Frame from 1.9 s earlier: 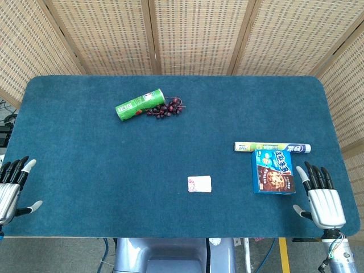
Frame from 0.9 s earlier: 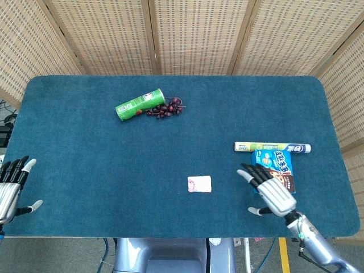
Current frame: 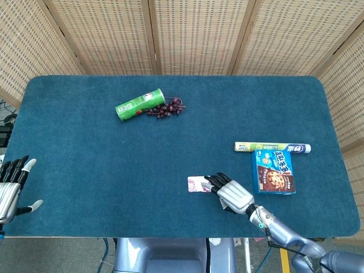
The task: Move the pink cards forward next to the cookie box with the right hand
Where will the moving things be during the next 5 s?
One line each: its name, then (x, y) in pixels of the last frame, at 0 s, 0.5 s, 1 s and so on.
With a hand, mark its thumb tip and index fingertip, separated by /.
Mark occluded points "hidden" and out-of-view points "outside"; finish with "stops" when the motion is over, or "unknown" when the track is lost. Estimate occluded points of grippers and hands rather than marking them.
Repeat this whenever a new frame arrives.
pink patterned card: (200, 184) (200, 184) (200, 189) (201, 194) (201, 195) (201, 195) (201, 204) (200, 208) stops
pink patterned card: hidden hidden (200, 186) (200, 186) (200, 186) (200, 186) (200, 186) (200, 186) (200, 186) (203, 182) (209, 171)
right robot hand: (224, 208)/(202, 184) (219, 210)/(198, 188) (222, 218)/(199, 198) (226, 231)/(201, 211) (225, 227)/(199, 206) (221, 223)/(197, 202) (222, 228)/(197, 209) (221, 218)/(197, 198) (221, 210)/(198, 191) (222, 203)/(202, 184) (222, 193)/(207, 173)

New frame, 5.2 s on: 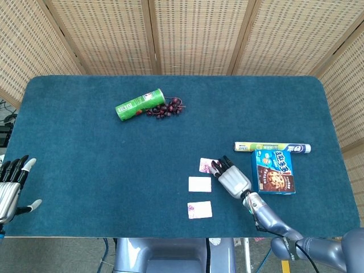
right robot hand: (223, 188)/(210, 168) (221, 195)/(201, 165) (212, 191)/(199, 167) (206, 193)/(197, 171) (202, 193)/(196, 173) (203, 192)/(197, 174) (203, 193)/(197, 175) (202, 194)/(196, 176) (202, 193)/(196, 176) stops

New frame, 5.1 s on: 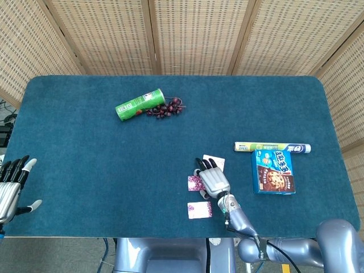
pink patterned card: (199, 183) (203, 176) (212, 168) (215, 164) stops
right robot hand: (201, 191)/(196, 175) (204, 184)/(201, 167) (212, 176)/(210, 159) (215, 173)/(213, 156) (214, 172)/(212, 156) (215, 172)/(211, 152) (210, 181)/(205, 158) (204, 201)/(196, 179) (203, 215)/(192, 195) (204, 220)/(192, 202) (204, 220)/(193, 202)

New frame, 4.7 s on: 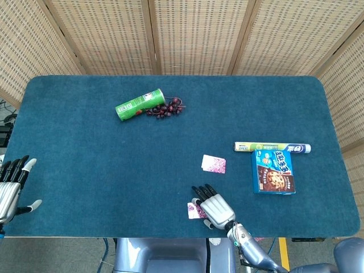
pink patterned card: (200, 210) (200, 210) (200, 210) (199, 209) (201, 204) (206, 182) (211, 167) (214, 164) stops
right robot hand: (205, 221)/(193, 202) (204, 220)/(193, 201) (204, 219)/(193, 201) (203, 217)/(195, 200) (204, 210)/(196, 195) (208, 189)/(205, 174) (212, 175)/(210, 159) (215, 172)/(212, 156) (217, 173)/(215, 156) (218, 174)/(215, 152) (217, 175)/(213, 151)

